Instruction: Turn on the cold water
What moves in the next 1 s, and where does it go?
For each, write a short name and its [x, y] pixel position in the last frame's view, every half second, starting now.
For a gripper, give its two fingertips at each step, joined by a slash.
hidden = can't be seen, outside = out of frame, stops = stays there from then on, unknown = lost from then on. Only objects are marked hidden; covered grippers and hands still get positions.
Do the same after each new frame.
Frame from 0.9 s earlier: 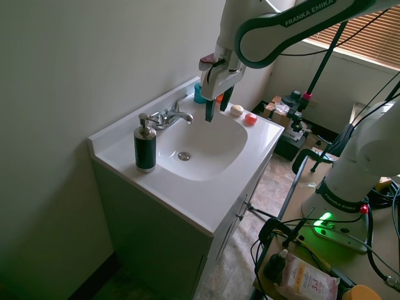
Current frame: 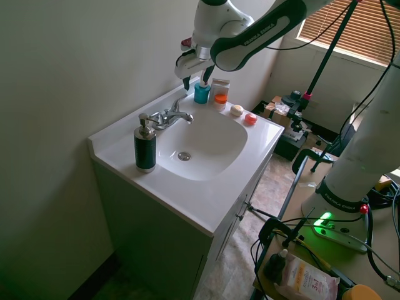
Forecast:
robot gripper: [187, 90]/[205, 82] [179, 93]/[197, 84] [188, 104]/[206, 95]

